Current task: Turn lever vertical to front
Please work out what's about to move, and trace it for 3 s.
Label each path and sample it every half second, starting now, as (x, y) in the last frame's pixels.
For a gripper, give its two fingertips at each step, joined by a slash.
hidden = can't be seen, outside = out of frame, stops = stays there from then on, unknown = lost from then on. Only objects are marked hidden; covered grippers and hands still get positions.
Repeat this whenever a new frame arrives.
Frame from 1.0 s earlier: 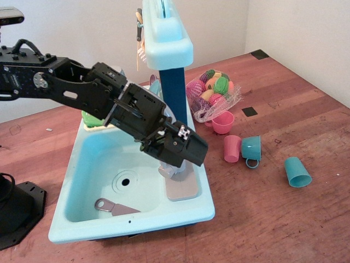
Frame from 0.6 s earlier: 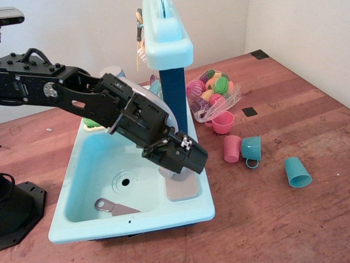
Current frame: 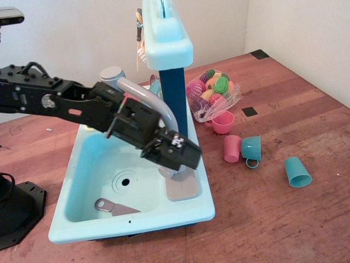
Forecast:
black robot gripper: (196, 166)/(200, 153) (180, 163)/(184, 150) (178, 161)/(181, 147) (124, 162)/(128, 151) (56, 153)/(61, 140) stops

